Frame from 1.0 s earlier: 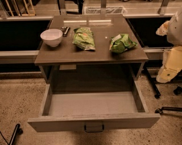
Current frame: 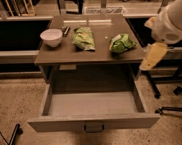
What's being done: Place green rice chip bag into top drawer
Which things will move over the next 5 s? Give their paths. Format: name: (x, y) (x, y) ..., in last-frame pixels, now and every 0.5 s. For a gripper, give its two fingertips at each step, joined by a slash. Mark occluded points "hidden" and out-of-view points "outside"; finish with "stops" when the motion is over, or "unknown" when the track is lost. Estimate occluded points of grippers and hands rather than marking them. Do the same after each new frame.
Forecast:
green rice chip bag: (122, 44) (122, 44) (122, 44) (122, 44) (123, 43) (124, 44) (122, 42) (119, 41) (116, 47) (117, 53) (114, 61)
robot gripper with yellow fingers: (144, 69)/(146, 25) (124, 63)/(126, 23) (113, 58)/(116, 21) (112, 55)/(115, 30) (114, 49)/(116, 38) (115, 44)/(116, 38) (117, 38)/(118, 32) (119, 35)/(120, 30) (119, 37)/(120, 32) (120, 43)/(120, 38) (117, 52)/(118, 47)

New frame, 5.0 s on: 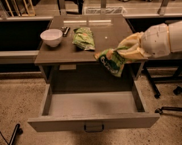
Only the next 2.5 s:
green rice chip bag: (114, 61) (112, 72) (111, 71) (112, 81) (112, 88) (113, 90)
robot gripper with yellow fingers: (117, 52)/(118, 47) (116, 64)/(116, 59) (115, 64)/(116, 59) (115, 77)/(116, 71) (115, 83)/(115, 78) (115, 84)/(115, 79)

